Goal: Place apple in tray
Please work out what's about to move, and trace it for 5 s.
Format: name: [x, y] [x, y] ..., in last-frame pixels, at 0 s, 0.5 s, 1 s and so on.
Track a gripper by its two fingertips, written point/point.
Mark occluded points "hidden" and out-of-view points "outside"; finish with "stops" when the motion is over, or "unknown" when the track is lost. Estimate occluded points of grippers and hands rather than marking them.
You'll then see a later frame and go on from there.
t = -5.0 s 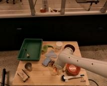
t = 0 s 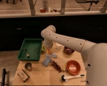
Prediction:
red-yellow apple: [49, 51] [44, 51] [41, 50] [37, 49] [34, 49] [33, 49] [32, 49] [31, 49] [32, 49] [32, 49] [33, 47]
robot's right gripper: [48, 52]/[47, 52] [44, 52]/[43, 52] [39, 51]/[38, 51] [36, 50]/[35, 50] [33, 51]/[32, 50] [33, 51]/[31, 50] [35, 52]/[27, 49] [36, 52]/[25, 49] [36, 52]/[26, 49] [37, 51]/[26, 48] [37, 51]/[26, 48]

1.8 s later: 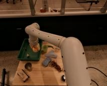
red-yellow apple: [35, 49] [34, 49] [32, 49] [31, 49] [32, 49] [32, 49] [33, 48] [34, 47] stops
robot's right gripper: [34, 51]/[33, 50] [32, 51]/[32, 50] [34, 52]/[28, 50] [36, 52]/[25, 49] [36, 52]/[26, 49] [37, 51]/[26, 48] stops

